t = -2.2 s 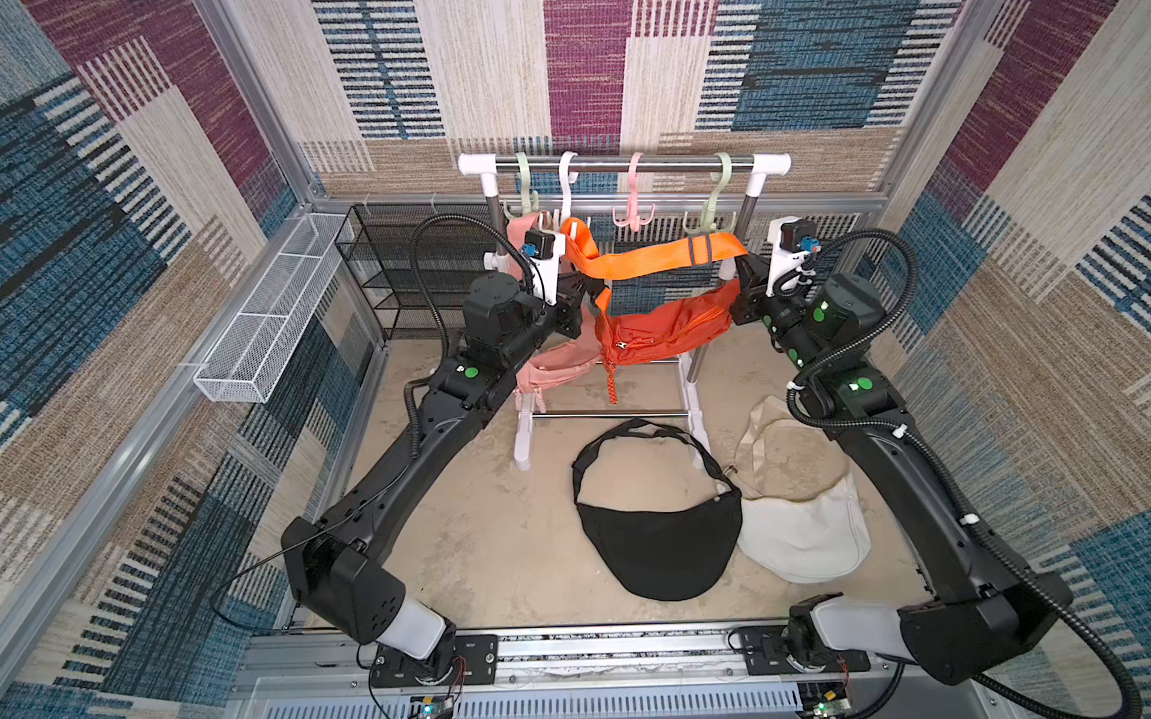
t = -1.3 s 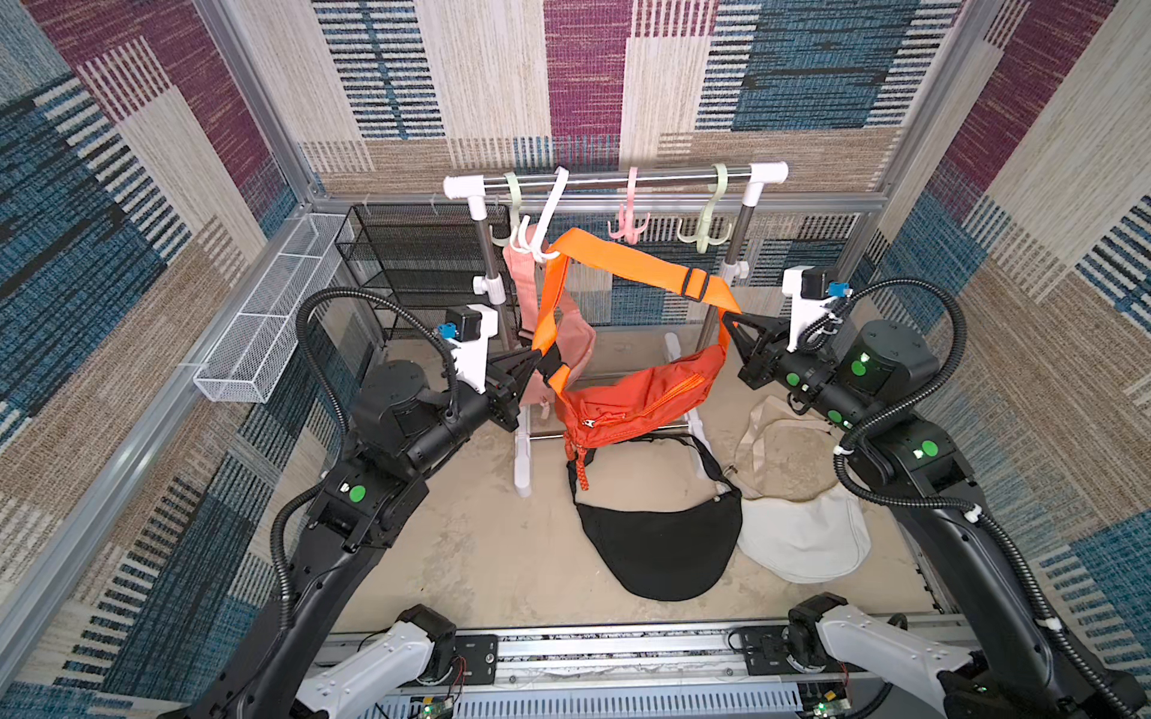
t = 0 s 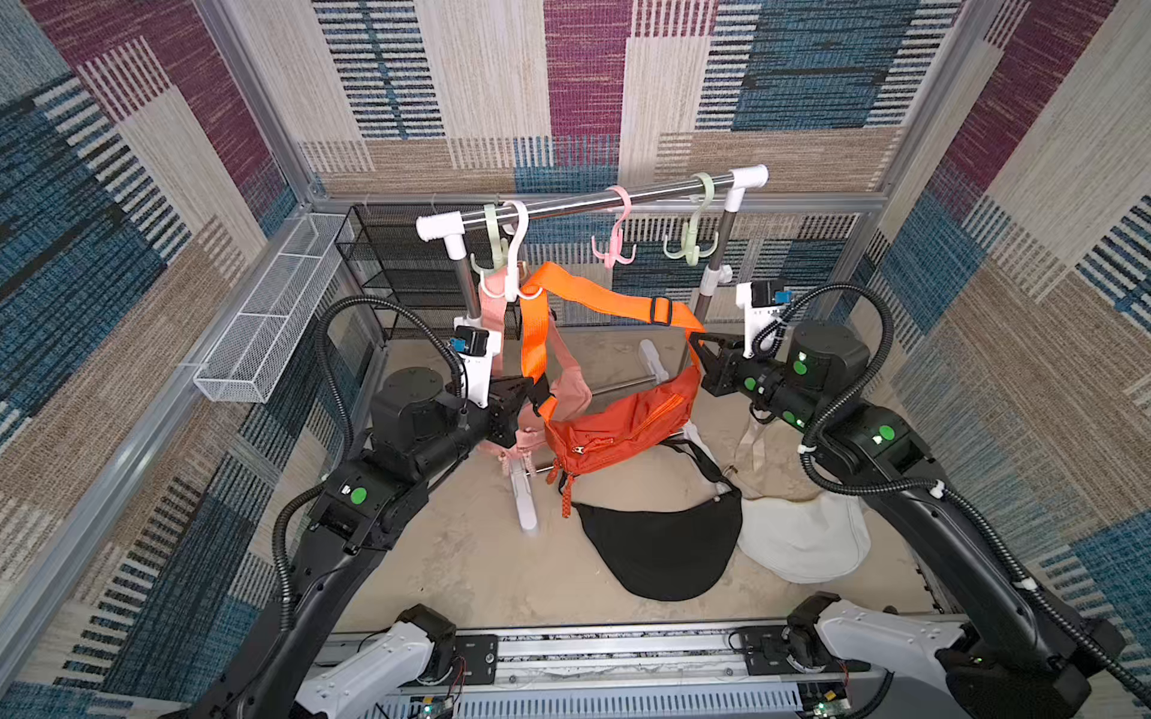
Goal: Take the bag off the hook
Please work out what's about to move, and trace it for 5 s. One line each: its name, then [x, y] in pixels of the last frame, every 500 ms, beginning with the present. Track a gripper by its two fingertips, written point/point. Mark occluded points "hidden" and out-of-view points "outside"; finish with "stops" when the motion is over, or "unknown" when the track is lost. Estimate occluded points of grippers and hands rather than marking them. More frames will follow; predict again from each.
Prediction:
orange waist bag: [610, 390] [622, 356] [636, 358] [640, 408] [635, 485] [622, 569] [611, 567] [608, 547] [610, 533] [617, 525] [615, 521]
robot's left gripper: [529, 380]/[531, 381] [550, 348]/[552, 349] [561, 326]/[563, 326] [558, 366]/[560, 367] [546, 450]/[548, 451] [526, 543]/[528, 544] [517, 535]/[519, 534] [514, 511]/[516, 511] [516, 497]/[518, 497] [507, 491]/[526, 487] [496, 477]/[515, 475]
robot's right gripper: [691, 337]/[692, 336] [698, 298]/[700, 299] [709, 282]/[710, 282] [721, 322]/[722, 322] [702, 415]/[703, 415] [707, 501]/[708, 501] [685, 482]/[686, 483] [678, 458]/[679, 458] [687, 442]/[689, 443] [699, 445]/[705, 446] [699, 420]/[728, 426]

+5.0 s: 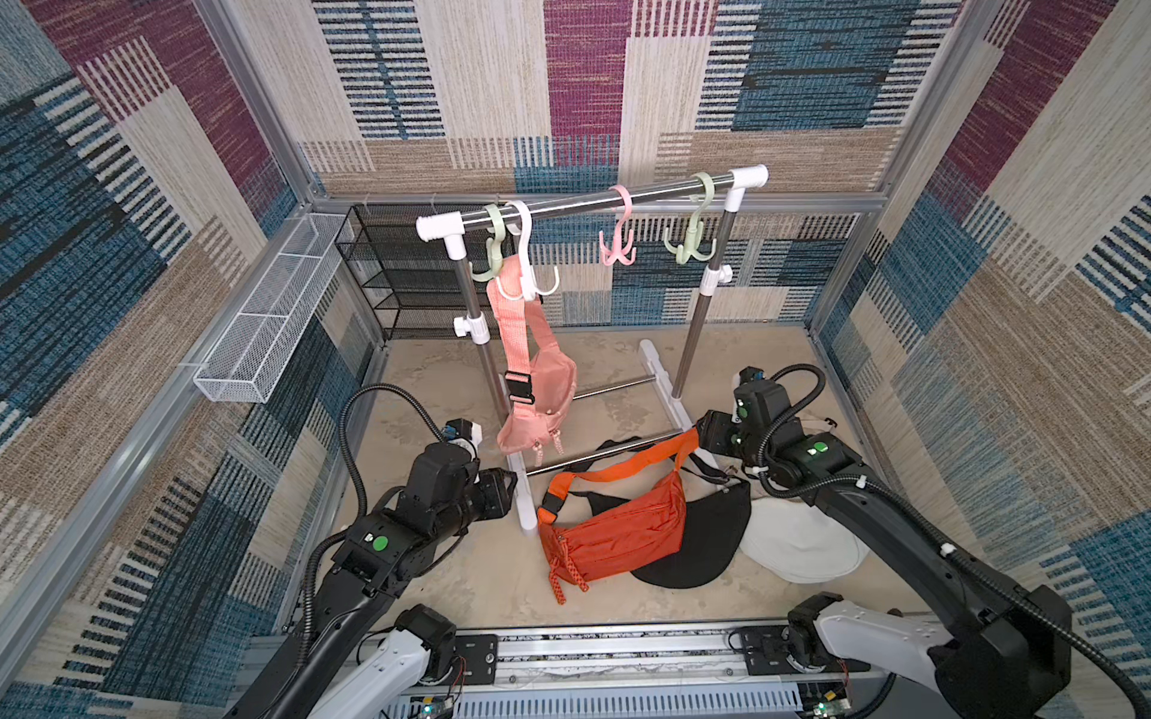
pink waist bag: [534, 374] [534, 374] [534, 374] [535, 371] [536, 368] [533, 361] [528, 356] [521, 352] stops
white plastic hook: [527, 259] [527, 259] [527, 259] [525, 259] [523, 259] [523, 256] [517, 249] [505, 241] stops
pink plastic hook: [617, 234] [617, 234] [617, 234] [617, 234] [617, 234] [615, 232] [607, 229] [595, 225] stops
green plastic hook: [493, 248] [493, 248] [493, 248] [493, 246] [493, 244] [491, 243] [486, 236] [478, 229] stops
robot's left gripper: [497, 480]/[516, 477] [492, 428]/[517, 431] [504, 382]/[531, 386] [512, 361]/[532, 363] [507, 352]/[514, 353] [502, 340]/[508, 340] [499, 334]/[505, 335] [490, 324]/[499, 325] [472, 363]/[496, 363] [475, 377]/[503, 376] [493, 374]/[520, 372]
robot's right gripper: [698, 424]/[727, 430] [664, 365]/[690, 359] [595, 328]/[617, 310] [557, 327]/[575, 305] [538, 324]/[551, 304] [533, 307]/[538, 300] [534, 302]/[538, 296] [527, 307]/[539, 291] [523, 319]/[535, 302] [520, 332]/[528, 319] [524, 324]/[524, 323]

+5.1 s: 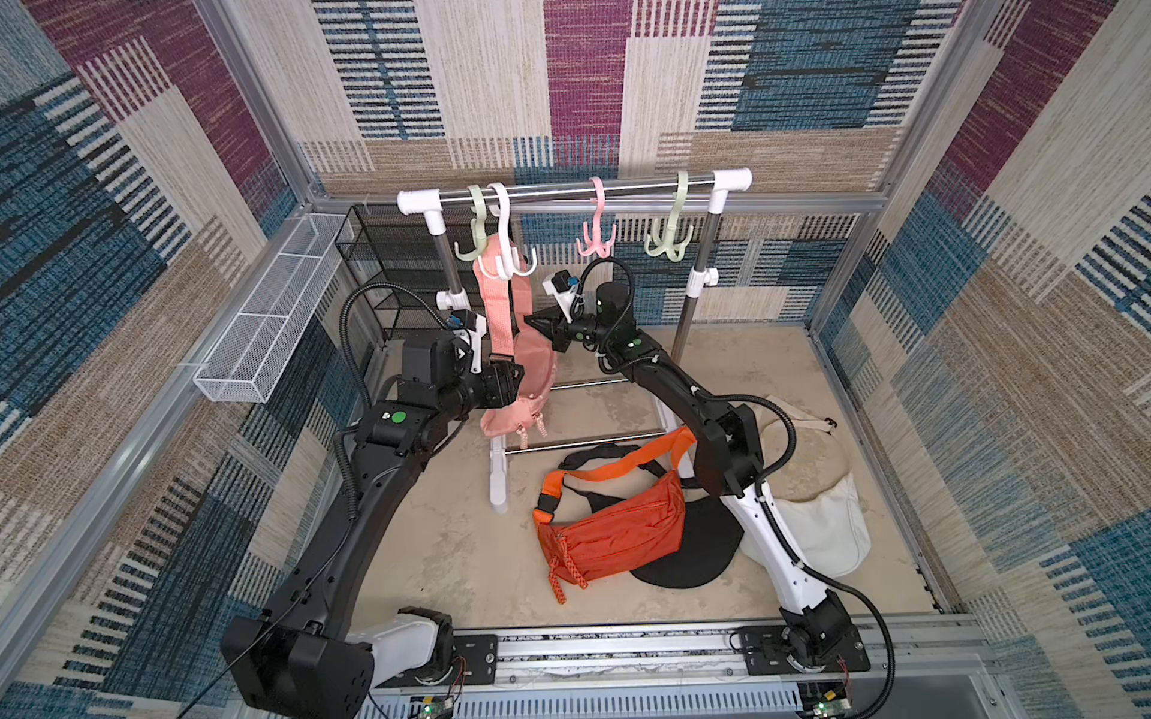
pink waist bag: [516, 358] [519, 355] [522, 357] [525, 377] [541, 358] [550, 353] [555, 353] [558, 336] [559, 325] [565, 335] [570, 338]
pink plastic hook: [595, 225] [595, 225] [595, 225] [595, 225] [573, 223] [549, 226] [538, 228] stops
green plastic hook: [478, 230] [478, 233] [478, 235] [478, 230] [478, 230] [479, 229] [480, 228] [480, 228] [473, 228] [457, 233] [454, 233]
robot's left gripper: [495, 372]/[522, 370] [499, 366]/[506, 366] [487, 357]/[506, 356] [491, 355]/[509, 354] [491, 354]/[509, 353] [487, 353]/[505, 352] [481, 331]/[509, 330] [492, 307]/[517, 306] [503, 285]/[503, 285] [486, 273]/[486, 273] [492, 288]/[492, 288]
robot's right gripper: [525, 318]/[525, 318] [531, 315]/[531, 314] [537, 307]/[538, 307] [542, 312]/[542, 311] [550, 295]/[550, 295] [549, 290]/[550, 289] [563, 305]/[564, 304] [569, 273]/[569, 272] [571, 259]/[572, 258] [580, 263]/[581, 262] [605, 280]/[606, 279]

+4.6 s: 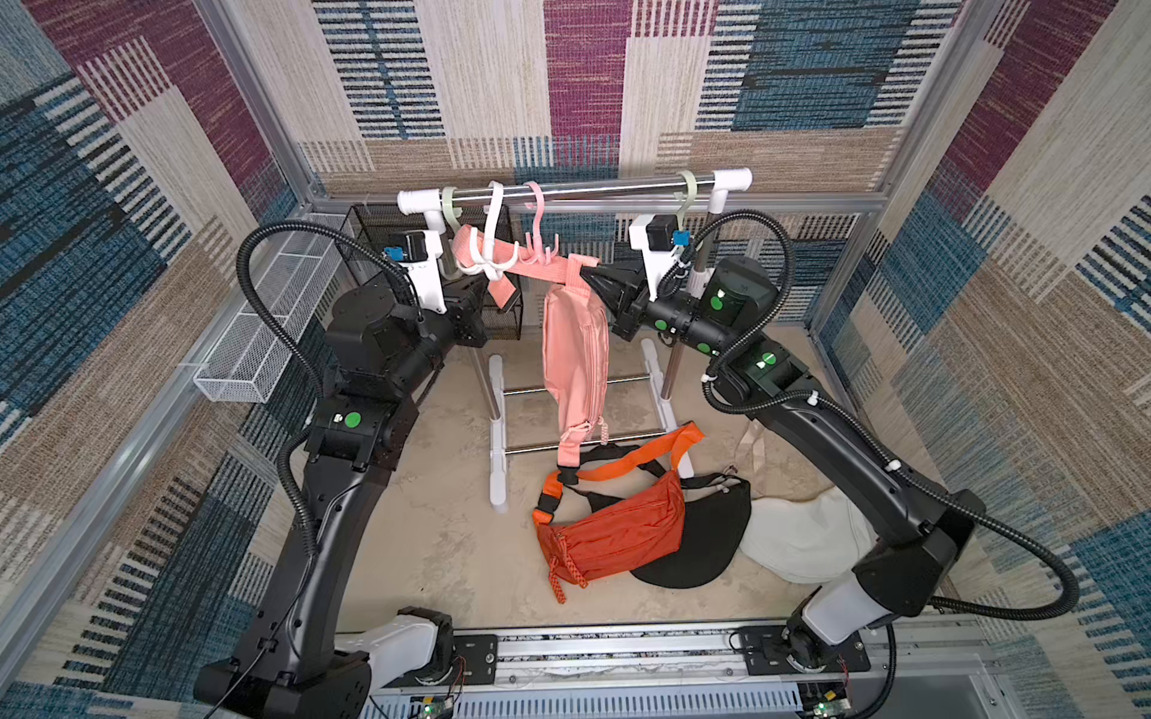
pink waist bag: [567, 338] [571, 339] [576, 339] [572, 358] [556, 405] [539, 451] [541, 443] [548, 422] [554, 401] [532, 387] [516, 372]
white plastic hook: [491, 239] [494, 238] [498, 238] [493, 239] [477, 245] [460, 251] [459, 256] [461, 262] [463, 268] stops
pink plastic hook: [538, 228] [537, 228] [536, 227] [535, 228] [532, 232] [529, 236] [527, 240] [526, 244] [524, 247] stops
green plastic hook: [453, 234] [454, 233] [455, 232] [455, 233] [456, 237] [457, 240] [456, 247] [455, 254] [453, 261] [454, 257] [456, 252]
robot's left gripper: [486, 277]/[486, 277] [493, 283]/[493, 283] [501, 263]/[501, 263] [511, 293]/[511, 293] [505, 362]/[505, 362] [492, 423]/[492, 423] [487, 447]/[487, 447] [491, 397]/[492, 397] [479, 377]/[492, 371] [455, 382]/[481, 370] [450, 396]/[476, 383]
robot's right gripper: [582, 270]/[583, 269] [603, 276]/[604, 276] [592, 252]/[593, 252] [599, 276]/[600, 275] [595, 328]/[596, 327] [533, 400]/[534, 399] [515, 436]/[516, 436] [552, 393]/[553, 393] [556, 341]/[557, 341] [514, 276]/[516, 276] [530, 245]/[531, 244]

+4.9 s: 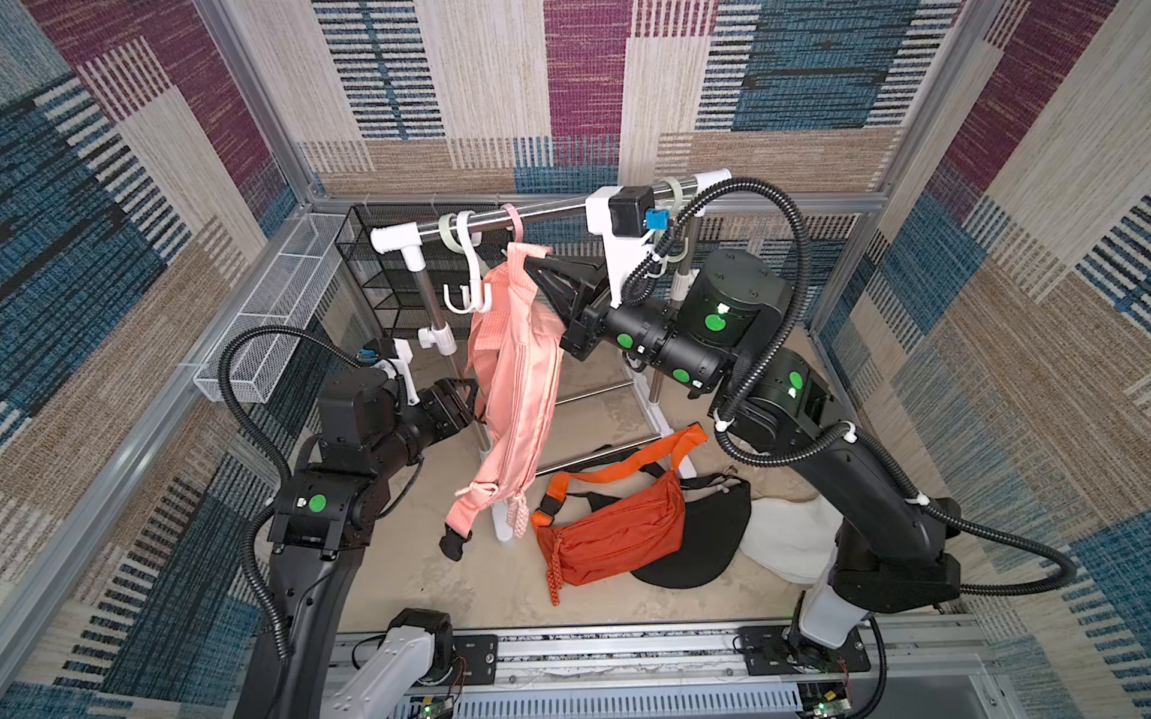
pink waist bag: [509, 377] [543, 349] [549, 431] [567, 446] [584, 461] [577, 458] [568, 463] [543, 425] [563, 433] [588, 430] [603, 423]
pink plastic hook: [518, 248] [514, 248] [520, 248] [521, 249] [521, 250] [522, 250] [520, 250] [521, 250] [519, 250] [532, 246] [551, 242]
robot's left gripper: [449, 396]/[475, 383] [451, 395]/[476, 383] [454, 391]/[477, 380] [469, 371]/[491, 362] [450, 295]/[487, 308] [506, 287]/[539, 320] [500, 268]/[501, 268] [432, 242]/[433, 242] [487, 310]/[487, 310] [530, 217]/[530, 217] [550, 206]/[550, 206]
robot's right gripper: [528, 260]/[529, 259] [516, 259]/[517, 257] [586, 317]/[586, 315] [579, 340]/[579, 338] [588, 358]/[589, 356] [585, 362]/[585, 359] [574, 366]/[575, 364] [561, 361]/[562, 359] [590, 374]/[590, 372] [603, 366]/[604, 364] [620, 362]/[621, 361]

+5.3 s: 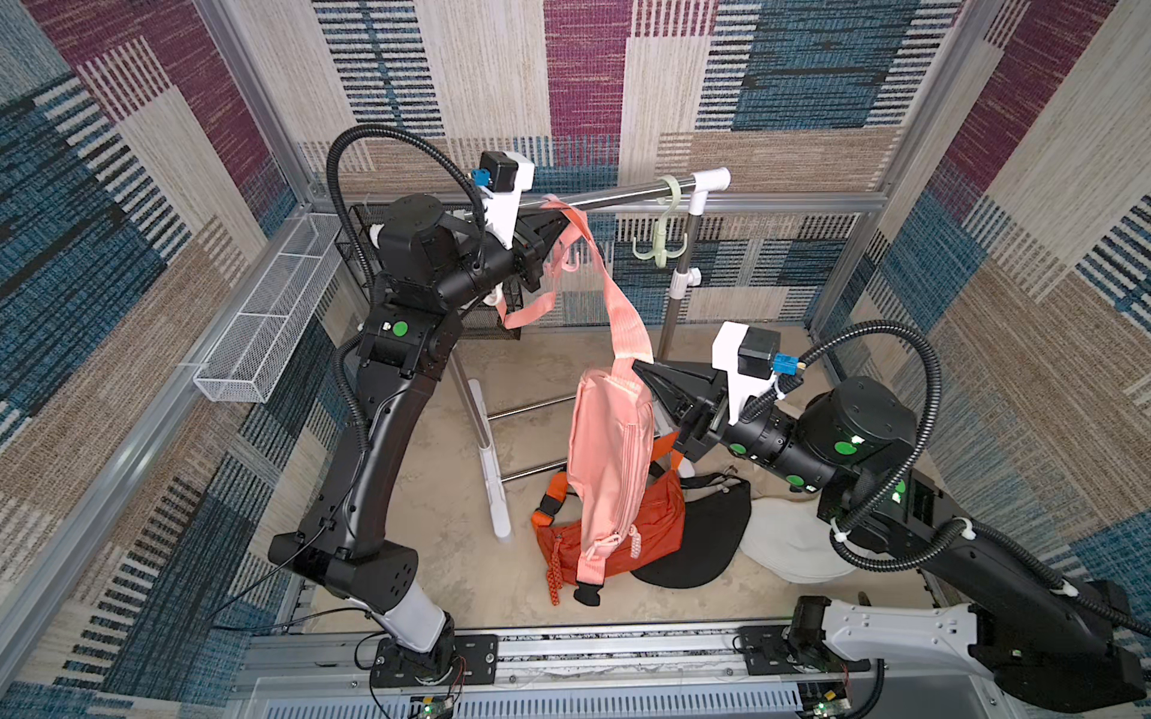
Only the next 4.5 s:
pink waist bag: [604, 431] [608, 428] [588, 452] [589, 469] [595, 485] [601, 501] stops
robot's left gripper: [571, 215]/[571, 216] [559, 347]/[559, 347] [545, 384]/[545, 384] [463, 445]/[497, 457] [462, 437]/[496, 445] [433, 431]/[470, 430] [394, 446]/[431, 434] [410, 471]/[440, 457] [421, 463]/[455, 455] [421, 437]/[465, 428]
robot's right gripper: [633, 364]/[634, 362] [631, 365]/[632, 364] [603, 375]/[604, 374] [525, 442]/[525, 442] [586, 473]/[588, 473] [626, 429]/[662, 427] [743, 377]/[791, 391] [764, 440]/[812, 451] [748, 422]/[792, 424] [744, 420]/[789, 420]

